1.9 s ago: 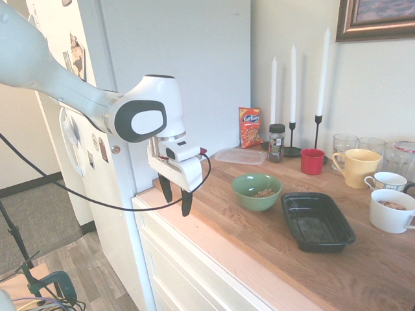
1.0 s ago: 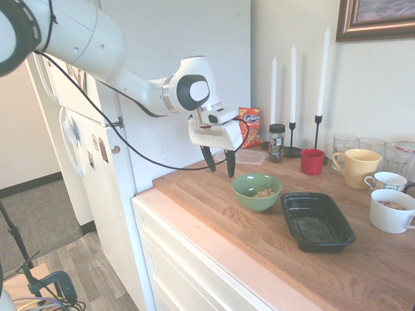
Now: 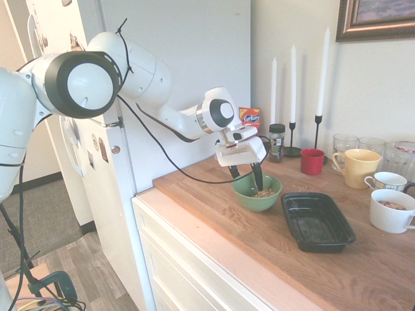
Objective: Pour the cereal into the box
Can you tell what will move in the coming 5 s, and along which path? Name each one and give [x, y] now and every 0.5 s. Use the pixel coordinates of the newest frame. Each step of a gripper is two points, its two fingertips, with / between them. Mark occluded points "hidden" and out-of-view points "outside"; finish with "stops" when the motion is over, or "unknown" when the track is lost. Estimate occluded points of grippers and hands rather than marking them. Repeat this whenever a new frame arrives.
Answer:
green bowl: [257, 192] [257, 192] [257, 192] [257, 192] [259, 189] [262, 178] [272, 163] [291, 160] [298, 164] [299, 170] [303, 170]
ring-shaped cereal: [263, 195] [263, 195] [263, 195] [263, 195] [262, 193] [263, 183] [272, 169] [289, 168] [295, 171] [298, 176] [303, 184]
gripper: [261, 187]/[245, 187] [263, 190]/[247, 190] [257, 191]/[247, 192] [253, 194]/[249, 194] [253, 193]/[250, 193] [252, 179]/[250, 179] [261, 160]/[259, 160] [278, 154]/[275, 153] [287, 154]/[284, 152] [289, 158]/[287, 155] [294, 153]/[292, 150]

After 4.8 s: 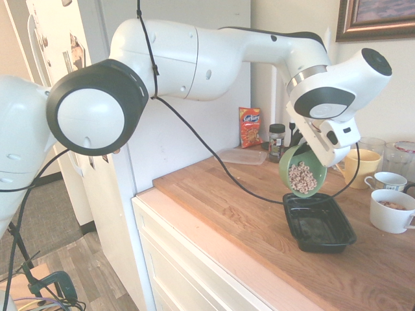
green bowl: [302, 170] [303, 170] [303, 168] [302, 166] [303, 166] [304, 166] [300, 163] [287, 157] [264, 157] [250, 164] [243, 173]
ring-shaped cereal: [301, 178] [306, 194] [309, 205] [310, 214] [312, 218] stops
gripper: [293, 154]/[291, 151] [295, 152]/[293, 149] [296, 149]/[295, 146] [298, 146]/[297, 142] [300, 148]/[299, 144] [300, 147]/[299, 143] [296, 148]/[294, 145] [275, 150]/[272, 149] [253, 155]/[251, 155] [241, 164]/[239, 165] [237, 174]/[235, 175]

